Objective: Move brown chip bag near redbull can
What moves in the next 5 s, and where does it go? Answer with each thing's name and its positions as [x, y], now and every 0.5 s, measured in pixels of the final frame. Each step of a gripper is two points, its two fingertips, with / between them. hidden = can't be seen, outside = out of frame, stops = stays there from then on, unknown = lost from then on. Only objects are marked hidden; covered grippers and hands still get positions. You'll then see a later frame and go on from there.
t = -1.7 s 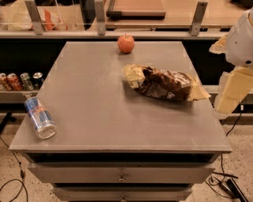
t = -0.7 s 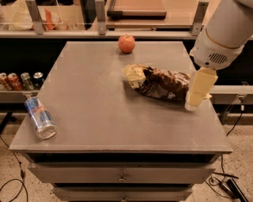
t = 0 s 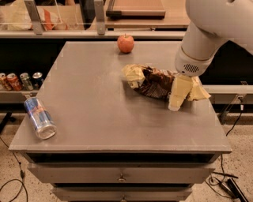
brown chip bag: [164, 83] [163, 82] [162, 80] [161, 78] [164, 73] [166, 60] [167, 56] [165, 57] [159, 61] [141, 68] [123, 76]
robot gripper with yellow fingers: [173, 109]/[178, 61] [168, 100]/[175, 67] [166, 95]/[173, 71] [166, 92]/[171, 75] [169, 83]/[173, 70] [171, 70]/[175, 58] [171, 65]/[175, 54] [169, 67]/[173, 55] [162, 71]/[168, 58] [144, 78]/[151, 64] [127, 84]/[134, 70]

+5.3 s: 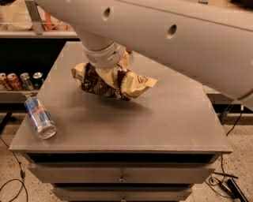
brown chip bag: [111, 81] [100, 84] [97, 86] [96, 89] [97, 92] [99, 94] [100, 95] [100, 95] [99, 96] [100, 97] [100, 98]
robot gripper with yellow fingers: [116, 89]/[123, 73] [103, 91]/[111, 76] [99, 94]/[108, 78] [98, 97]/[108, 81] [100, 100]/[110, 84] [102, 103]/[112, 87] [102, 104]/[112, 88] [102, 104]/[113, 89] [102, 106]/[113, 89] [92, 111]/[122, 83] [83, 116]/[130, 78]

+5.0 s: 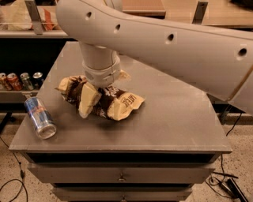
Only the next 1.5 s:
robot gripper with yellow fingers: [83, 116]/[130, 78] [85, 114]/[131, 76] [85, 110]/[132, 70] [82, 105]/[130, 61]

